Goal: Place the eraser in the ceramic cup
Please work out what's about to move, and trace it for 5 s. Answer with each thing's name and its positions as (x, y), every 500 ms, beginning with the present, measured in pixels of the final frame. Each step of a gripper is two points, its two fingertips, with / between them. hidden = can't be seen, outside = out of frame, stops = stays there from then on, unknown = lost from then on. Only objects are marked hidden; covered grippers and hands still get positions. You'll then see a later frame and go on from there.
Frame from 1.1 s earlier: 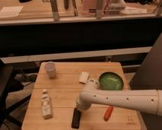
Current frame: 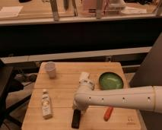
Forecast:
black eraser: (76, 118) (76, 115) (76, 113) (75, 110) (75, 108) (75, 105) (74, 103) (74, 100) (73, 98) (71, 95) (69, 92)
robot's right gripper: (88, 113)/(70, 106) (88, 114)/(70, 107) (85, 115)/(73, 110) (80, 114)/(77, 112) (80, 110)/(79, 110) (80, 108)/(79, 107) (80, 103)/(79, 102) (79, 98)/(78, 97) (77, 91)/(76, 91) (75, 85)/(73, 85) (70, 79)/(69, 78)

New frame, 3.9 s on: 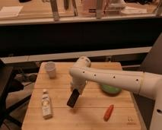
black eraser: (74, 98) (72, 95) (70, 92) (67, 89) (65, 86) (63, 84) (61, 81) (59, 78) (57, 75) (55, 72) (53, 69)
robot's right gripper: (78, 92)/(77, 92) (75, 85)/(74, 85) (70, 79)/(69, 79) (68, 74)/(67, 74) (66, 70)/(65, 70) (63, 68)/(62, 68) (60, 66)/(59, 66) (58, 65)/(57, 64) (56, 64)/(55, 64) stops

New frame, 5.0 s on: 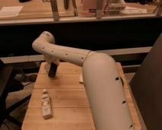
black eraser: (53, 69) (53, 69) (54, 69) (54, 68) (54, 68) (54, 68) (55, 67) (55, 67) stops
robot's right gripper: (56, 64)/(55, 64) (56, 64)/(55, 64) (57, 64)/(56, 64) (57, 64)/(56, 64) (57, 64)/(56, 64) (57, 63)/(56, 63) (57, 63)/(56, 63) (58, 63)/(57, 63) stops

